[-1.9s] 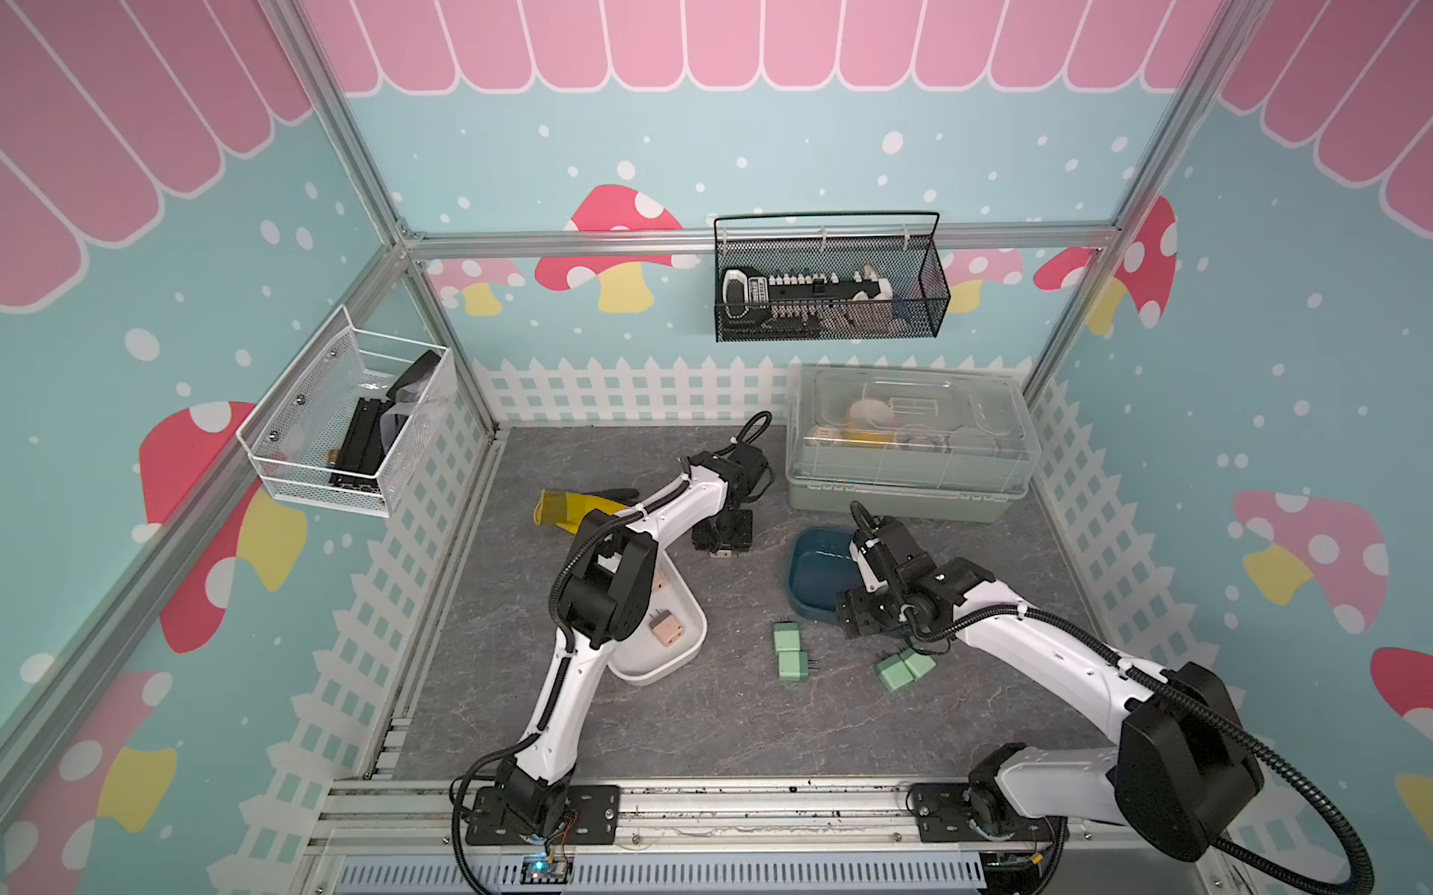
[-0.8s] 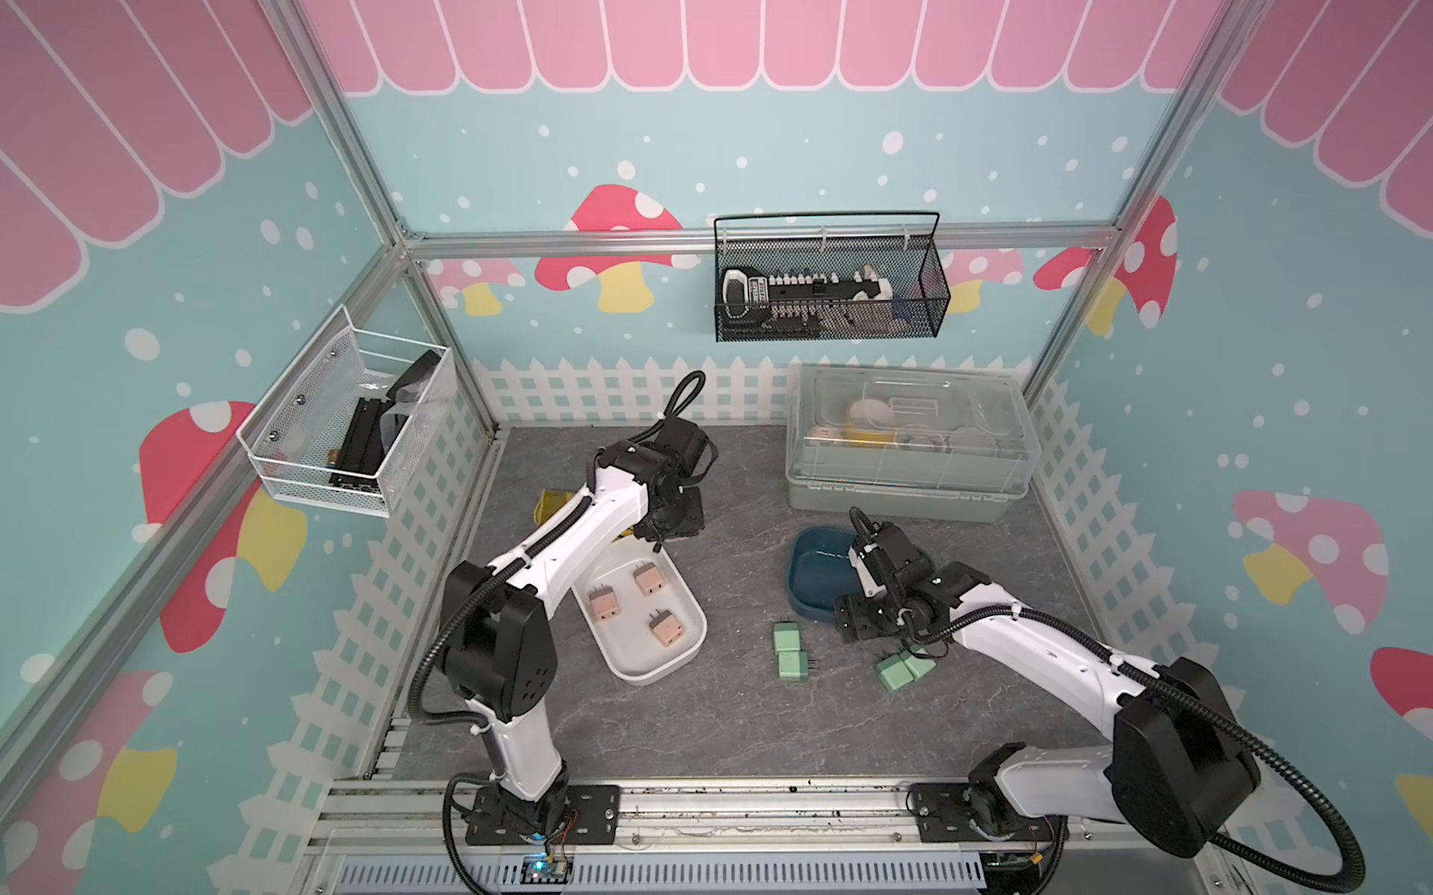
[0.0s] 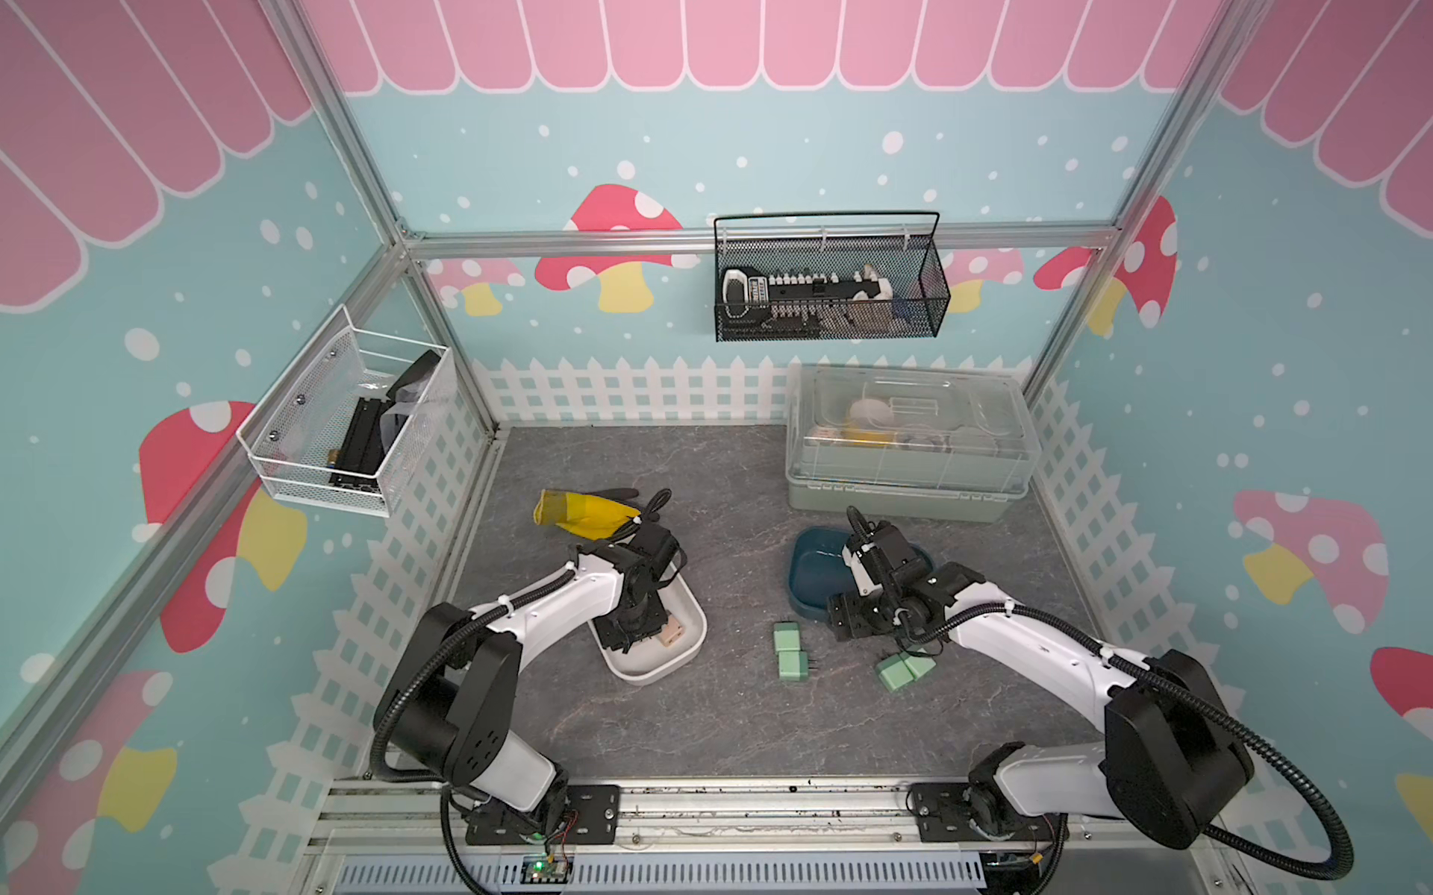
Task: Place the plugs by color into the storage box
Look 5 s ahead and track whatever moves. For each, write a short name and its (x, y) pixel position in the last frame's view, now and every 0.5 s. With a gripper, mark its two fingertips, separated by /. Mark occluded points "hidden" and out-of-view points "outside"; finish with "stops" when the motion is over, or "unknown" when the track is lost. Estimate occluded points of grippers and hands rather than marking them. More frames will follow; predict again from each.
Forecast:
dark teal tray: (860, 582) (860, 582) (860, 582) (860, 582) (842, 582) (802, 571) stops
robot's left gripper: (624, 639)/(643, 632) (632, 626)/(651, 616) (616, 642)/(653, 626) (650, 580)/(691, 567) (633, 584)/(674, 571) (615, 588)/(656, 573) (691, 558)/(732, 556) (719, 555)/(760, 558) stops
robot's right gripper: (829, 621)/(872, 614) (832, 623)/(876, 616) (830, 601)/(874, 593) (789, 585)/(833, 578) (752, 579)/(781, 576) (729, 557)/(765, 550) (874, 652)/(923, 667) (902, 667)/(949, 691) (909, 660)/(954, 683) (913, 656)/(938, 667) (913, 653)/(933, 664)

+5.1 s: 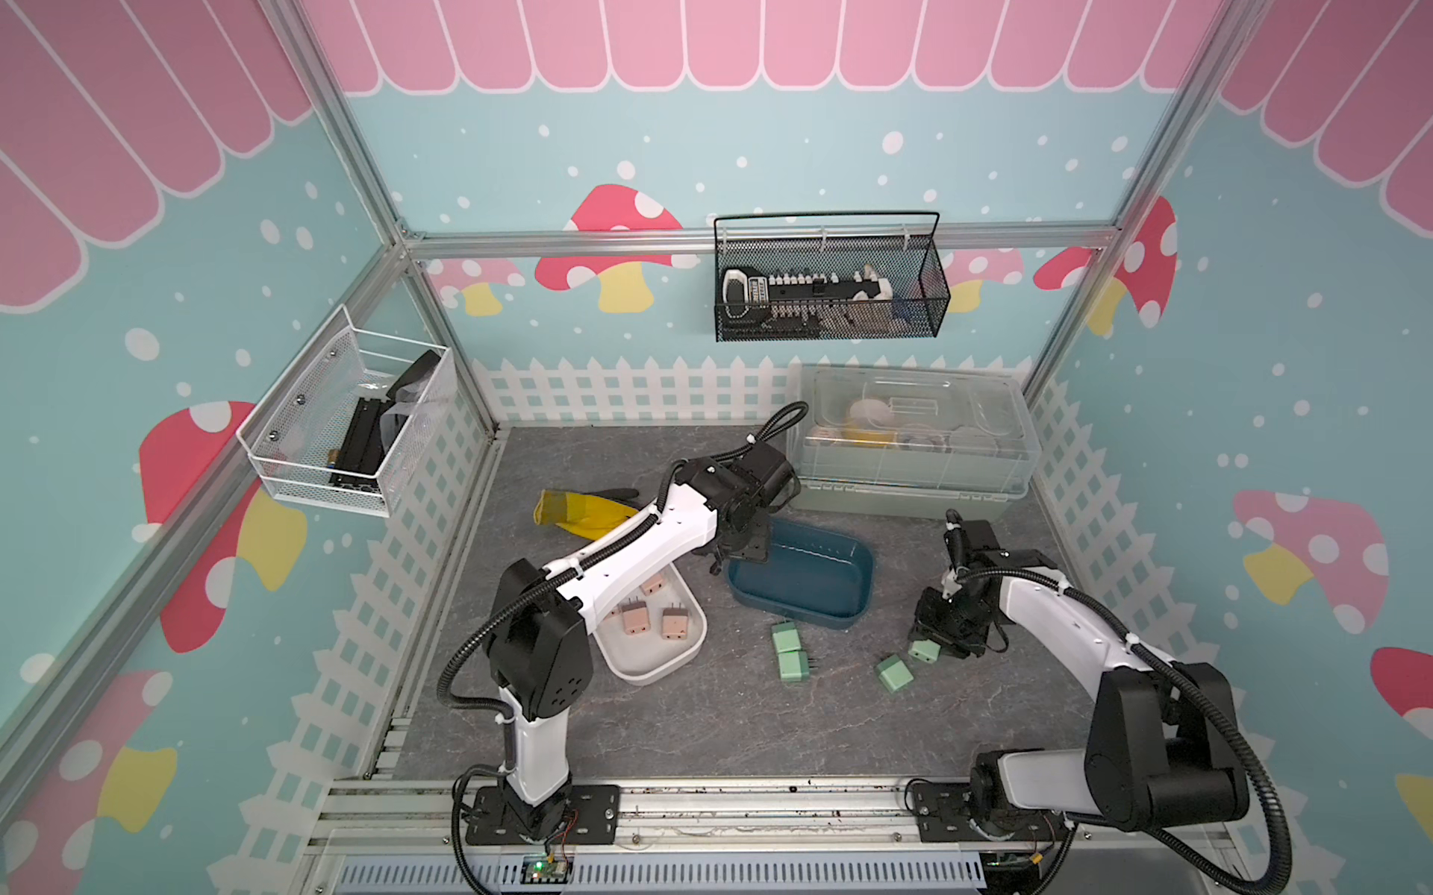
green plug: (925, 649) (869, 562) (842, 575) stops
green plug: (896, 673) (896, 673) (896, 673) (896, 673) (896, 673) (896, 673) (897, 674) (899, 669) (877, 633) (823, 576) (810, 586)
robot's left gripper: (714, 545)/(754, 550) (699, 537)/(740, 540) (667, 545)/(708, 545) (666, 544)/(707, 543) (667, 538)/(708, 537) (675, 539)/(715, 536) (674, 538)/(713, 535) (667, 544)/(706, 541) (661, 542)/(700, 539) (650, 550)/(690, 545) (654, 555)/(695, 548)
robot's right gripper: (913, 638)/(932, 648) (857, 553)/(876, 559) (830, 568)/(849, 571) (820, 575)/(853, 577) (849, 596)/(891, 597) (863, 661)/(905, 661) (866, 675)/(906, 675) (881, 674)/(902, 674) (870, 598)/(891, 599) (808, 574)/(827, 572) (795, 585)/(819, 582)

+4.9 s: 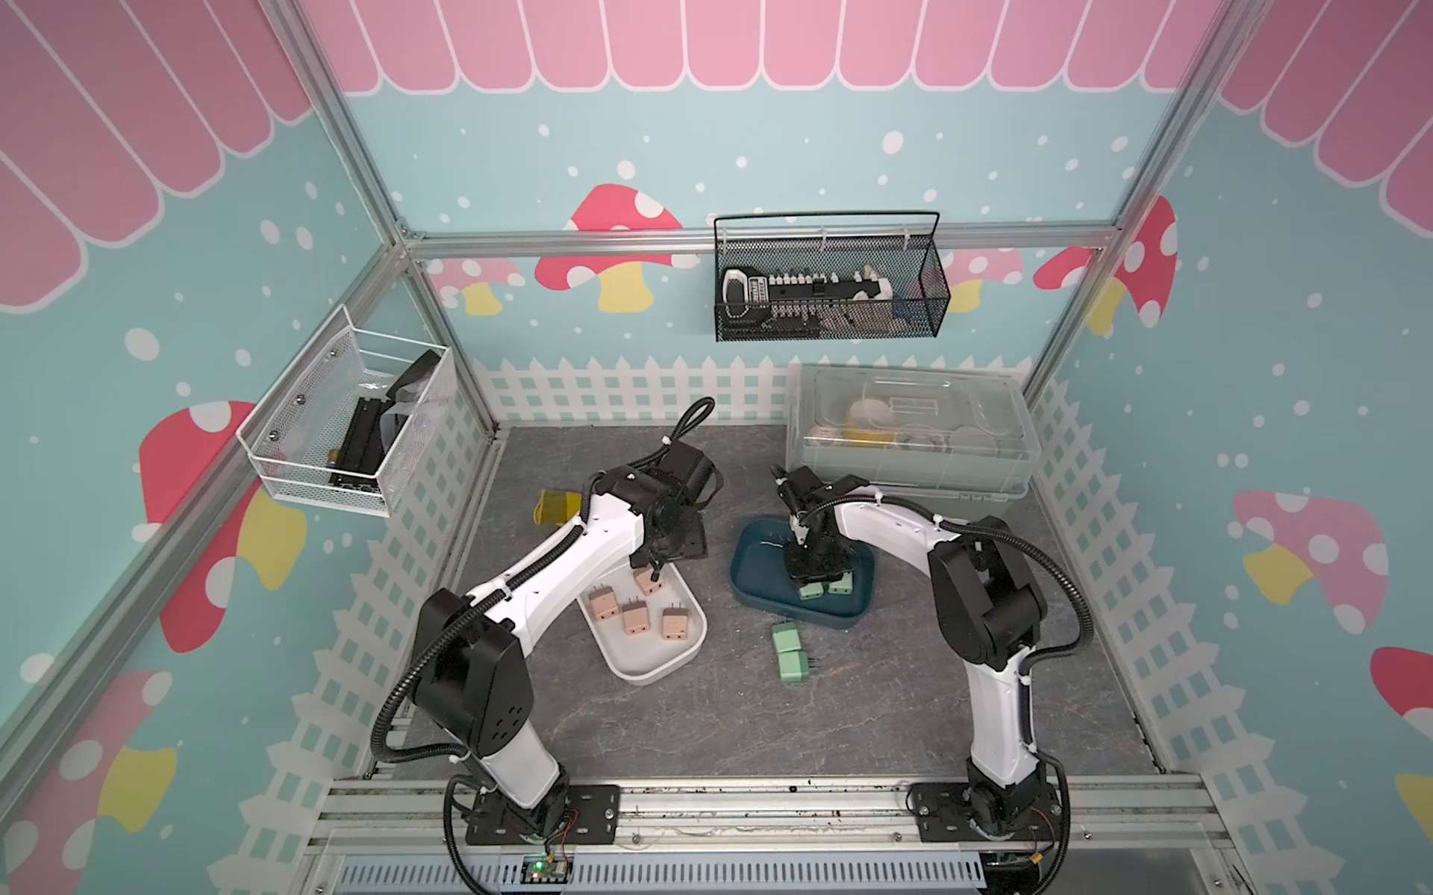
dark teal tray: (802, 571) (802, 571) (802, 571) (838, 571) stops
green plug: (840, 582) (846, 582) (846, 580) (878, 580) hidden (880, 577) (880, 577) (880, 577) (880, 577) hidden (880, 580)
green plug: (811, 586) (809, 584) (808, 584) (844, 586) hidden hidden hidden (851, 586) stops
green plug: (793, 665) (793, 665) (793, 665) (793, 665) (793, 665) (778, 673) (775, 676) (775, 678) hidden hidden (828, 578)
robot's left gripper: (652, 554)/(693, 548) (661, 556)/(708, 548) (717, 583)/(765, 578) (780, 602)/(824, 587) (690, 558)/(735, 537) (663, 592)/(708, 572) (656, 588)/(703, 569) (657, 586)/(703, 569) (656, 585)/(703, 569) (650, 581)/(697, 564) (650, 573)/(696, 555)
robot's right gripper: (797, 586)/(816, 583) (804, 562)/(845, 560) (851, 626)/(896, 631) (849, 634)/(891, 642) (774, 660)/(817, 658) (738, 663)/(777, 652) (733, 657)/(774, 640) (756, 684)/(797, 673) (758, 682)/(779, 677) (744, 630)/(766, 625) (818, 579)/(838, 577)

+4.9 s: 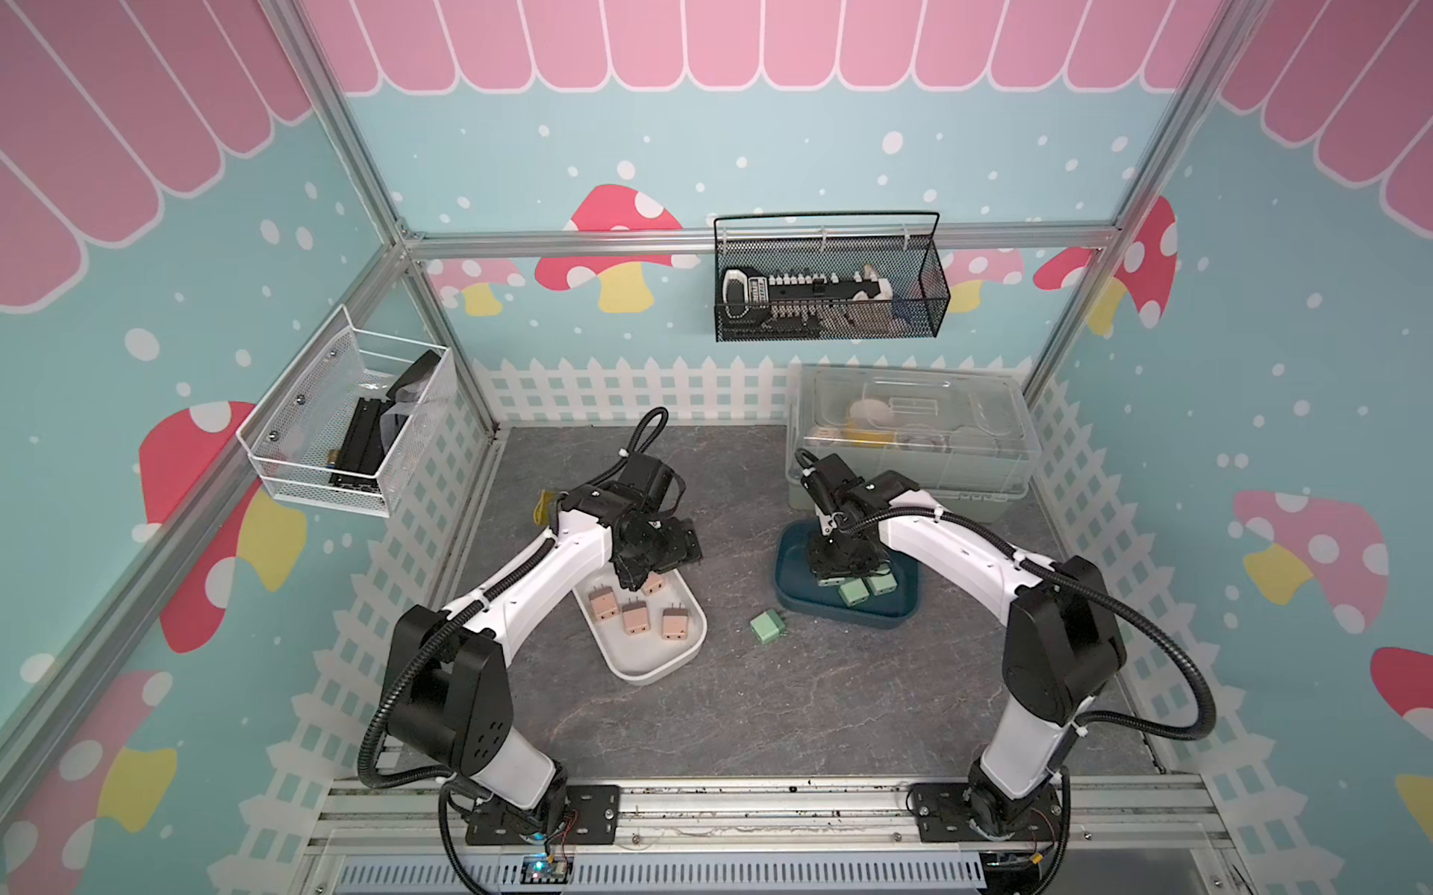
green plug: (766, 626) (766, 626) (766, 626) (766, 626) hidden (752, 626) (754, 626) (755, 631) (742, 608) (779, 565) (808, 568)
robot's left gripper: (651, 574)/(697, 556) (654, 572)/(700, 552) (663, 576)/(709, 558) (649, 567)/(693, 545) (633, 581)/(677, 558) (624, 579)/(667, 554) stops
robot's right gripper: (817, 573)/(837, 572) (809, 583)/(828, 581) (816, 581)/(853, 575) (750, 599)/(792, 590) (748, 636)/(790, 629) (715, 614)/(754, 604) (722, 620)/(758, 610) (736, 623)/(755, 617) (728, 605)/(747, 600) (763, 536)/(782, 534) (796, 561)/(815, 559)

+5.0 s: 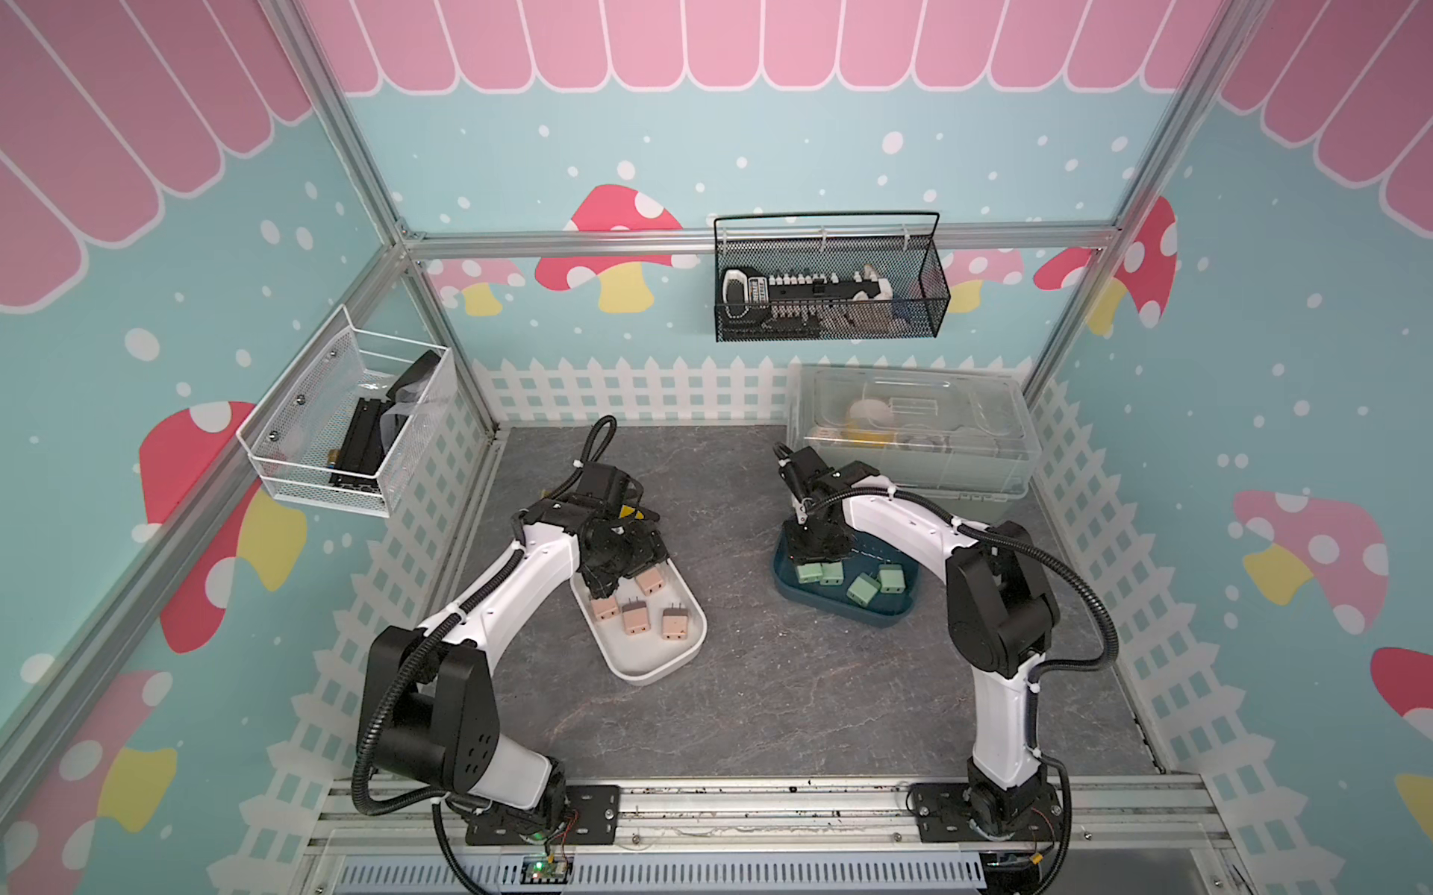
white tray: (640, 611) (640, 611) (640, 611) (669, 596) (687, 586) stops
dark teal tray: (846, 568) (846, 568) (846, 568) (841, 567) (814, 557) stops
pink plug: (636, 618) (636, 618) (636, 618) hidden (678, 597) stops
pink plug: (674, 624) (674, 624) (674, 624) (699, 609) (716, 600) stops
pink plug: (649, 580) (649, 580) (649, 580) (671, 567) (685, 559) stops
pink plug: (602, 604) (602, 604) hidden hidden hidden hidden (649, 584) stops
green plug: (891, 580) (891, 580) (891, 580) (886, 578) (858, 566) stops
green plug: (862, 588) (862, 588) (862, 588) (858, 588) (832, 579) stops
green plug: (831, 573) (834, 571) (835, 571) (832, 569) (811, 559) stops
green plug: (808, 571) (804, 574) (800, 574) (798, 573) (775, 564) stops
robot's left gripper: (621, 581)/(664, 556) (600, 592)/(645, 566) (562, 626)/(607, 597) (639, 626)/(682, 610) (647, 611)/(690, 595) (534, 579)/(585, 546) (563, 614)/(608, 581) (534, 585)/(590, 563) (512, 610)/(572, 591) (542, 591)/(600, 585) (518, 582)/(578, 565)
robot's right gripper: (794, 561)/(813, 559) (783, 566)/(816, 563) (853, 543)/(896, 548) (892, 584)/(932, 596) (836, 572)/(875, 581) (902, 565)/(958, 576) (909, 588)/(964, 602) (937, 586)/(997, 599) (965, 603)/(1029, 618) (960, 603)/(1023, 617) (955, 606)/(1017, 618)

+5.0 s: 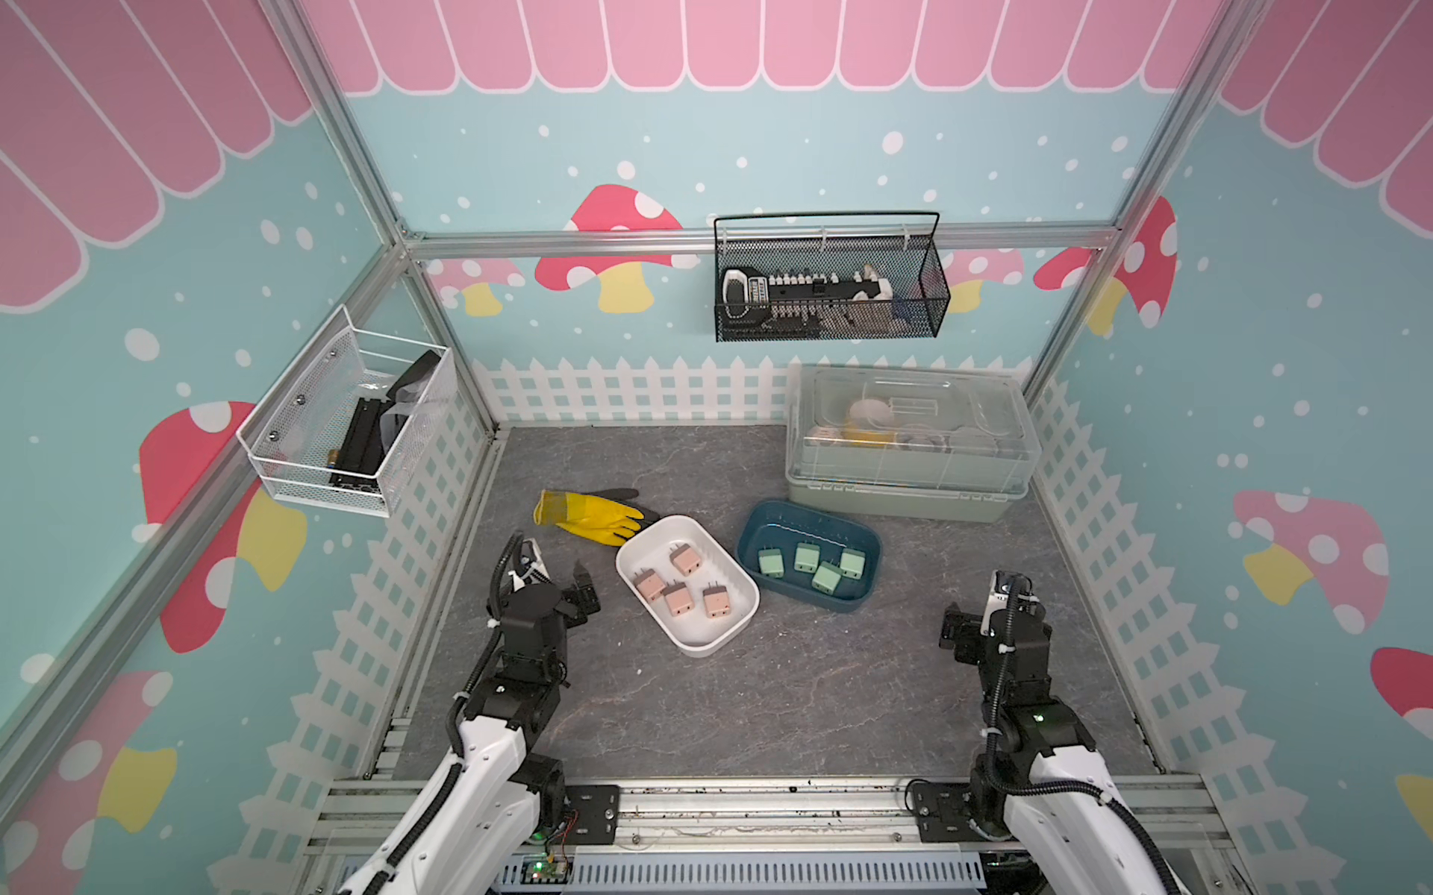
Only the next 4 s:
pink plug: (685, 559) (685, 559) (685, 559) (685, 559) (694, 554) (714, 546) stops
pink plug: (649, 584) (649, 584) (649, 584) hidden hidden (676, 557) stops
robot's left gripper: (519, 582)/(579, 565) (526, 585)/(583, 569) (559, 540)/(613, 532) (609, 594)/(650, 572) (665, 596)/(704, 576) (617, 575)/(662, 557) (546, 557)/(595, 541) (557, 556)/(609, 550) (539, 537)/(593, 526)
robot's right gripper: (954, 606)/(1017, 617) (948, 592)/(1010, 601) (949, 580)/(1011, 589) (945, 580)/(1006, 587) (942, 583)/(1003, 589) (940, 579)/(1001, 584) (934, 555)/(991, 559) stops

